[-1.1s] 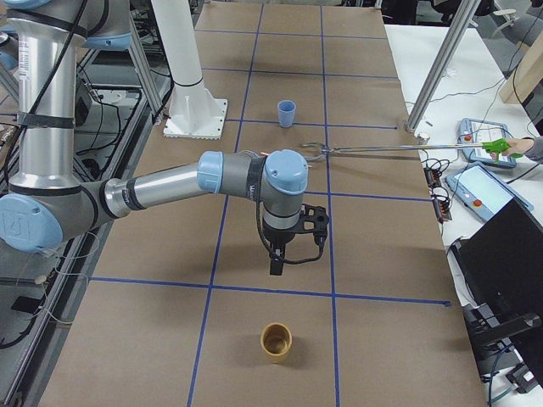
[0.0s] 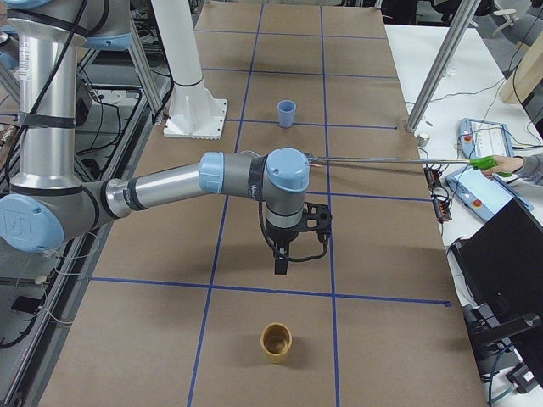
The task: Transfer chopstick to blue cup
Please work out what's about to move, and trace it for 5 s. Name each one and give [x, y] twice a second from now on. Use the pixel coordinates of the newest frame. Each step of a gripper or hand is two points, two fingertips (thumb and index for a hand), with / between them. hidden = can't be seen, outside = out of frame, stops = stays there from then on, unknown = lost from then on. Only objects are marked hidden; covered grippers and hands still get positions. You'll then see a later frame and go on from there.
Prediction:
pink chopstick: [296, 160] [316, 154] [337, 148] [343, 151] [346, 157] [339, 165] [323, 195] [297, 246] [272, 297] [267, 309] [265, 327]
reacher tool with green handle: [399, 161] [418, 154] [437, 147] [442, 151] [443, 158] [439, 163] [425, 179] [401, 208] [378, 237] [374, 243] [390, 230]
robot gripper: [281, 274]/[281, 269] [281, 273]/[281, 268] [282, 273]/[282, 268] [272, 267]/[272, 262] [260, 260]/[260, 255] [255, 263]/[255, 258] [250, 268]/[250, 263] [245, 275]/[246, 269] [240, 281]/[242, 276] [239, 282]/[241, 277] [237, 284]/[239, 279]
human hand: [484, 172]/[490, 159] [503, 170]/[507, 158] [522, 168]/[524, 157] [524, 172]/[527, 163] [521, 178]/[526, 170] [517, 182]/[522, 173] [506, 189]/[510, 180] [490, 200]/[491, 191] [474, 212]/[472, 202] [474, 212]/[469, 205] [493, 202]/[486, 204]

